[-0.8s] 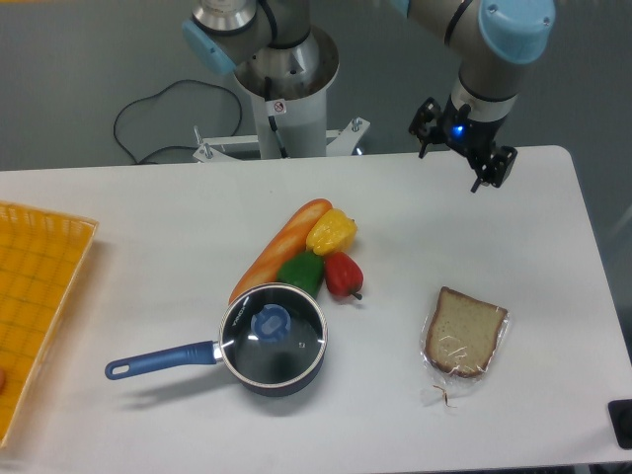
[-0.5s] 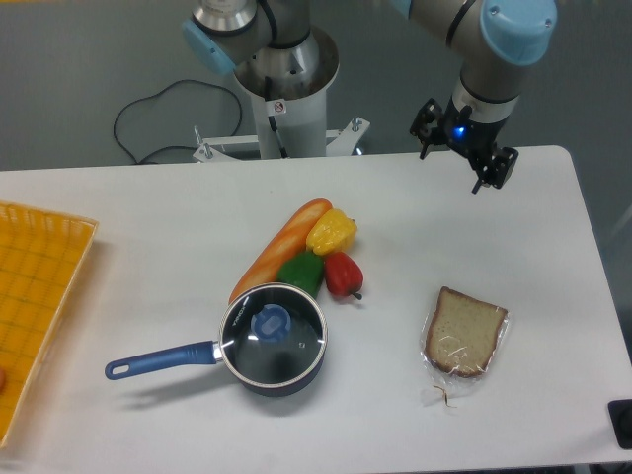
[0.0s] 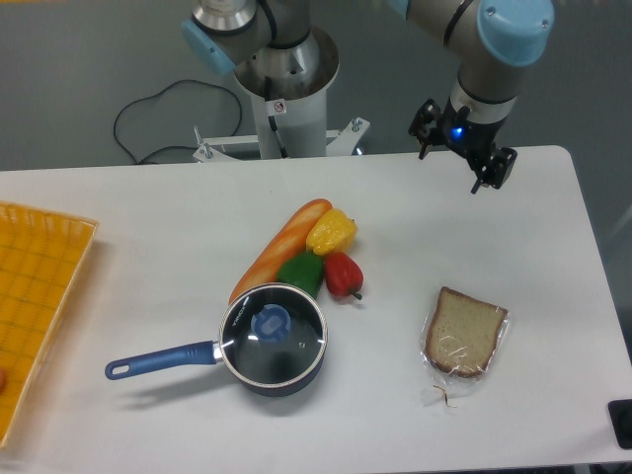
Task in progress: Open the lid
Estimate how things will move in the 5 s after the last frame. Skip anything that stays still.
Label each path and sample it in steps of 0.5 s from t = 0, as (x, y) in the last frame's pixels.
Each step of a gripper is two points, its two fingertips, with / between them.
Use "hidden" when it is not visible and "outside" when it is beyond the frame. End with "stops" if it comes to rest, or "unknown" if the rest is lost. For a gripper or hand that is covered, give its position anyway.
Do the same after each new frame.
gripper: (475, 187)/(426, 156) (454, 191)/(406, 160) (421, 215)/(370, 188) (381, 239)/(331, 213) (359, 257)/(308, 233) (344, 277)/(290, 257) (325, 295)/(270, 278) (313, 307)/(259, 289) (312, 324)/(258, 306) (309, 329)/(255, 312) (307, 332)/(253, 315)

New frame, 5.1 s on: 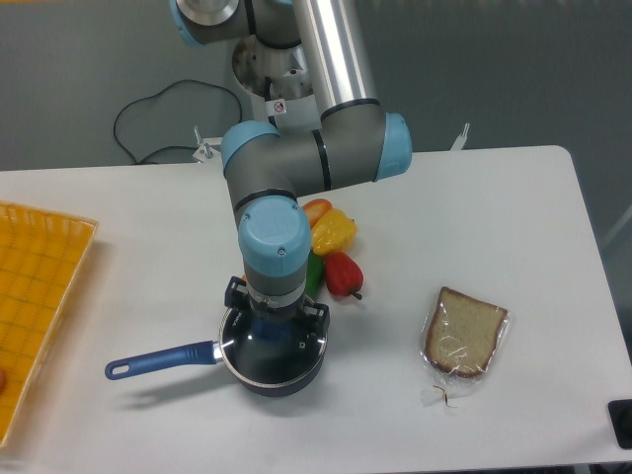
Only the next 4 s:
glass pot lid with blue knob: (273, 335) (273, 335) (273, 335) (273, 335) (273, 335) (273, 335) (274, 334) (277, 325) (279, 320)
gripper: (305, 334)/(251, 317) (301, 335)/(248, 318) (299, 334)/(246, 317) (295, 334)/(251, 319) (294, 333)/(251, 320) (289, 333)/(256, 322) (288, 332)/(258, 321) (291, 325)/(260, 315) (301, 307)/(270, 296)

